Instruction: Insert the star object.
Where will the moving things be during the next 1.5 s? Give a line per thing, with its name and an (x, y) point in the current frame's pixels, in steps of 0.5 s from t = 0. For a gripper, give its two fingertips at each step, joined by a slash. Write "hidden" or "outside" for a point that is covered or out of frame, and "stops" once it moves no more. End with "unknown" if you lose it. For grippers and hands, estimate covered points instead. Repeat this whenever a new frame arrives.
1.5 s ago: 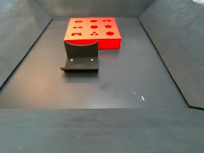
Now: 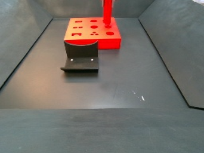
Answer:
red star peg: (107, 12) (109, 15) (107, 17) (110, 22)
robot gripper: (103, 7)/(113, 7) (104, 11)/(114, 11) (103, 12)/(113, 13) (105, 18)/(114, 19)

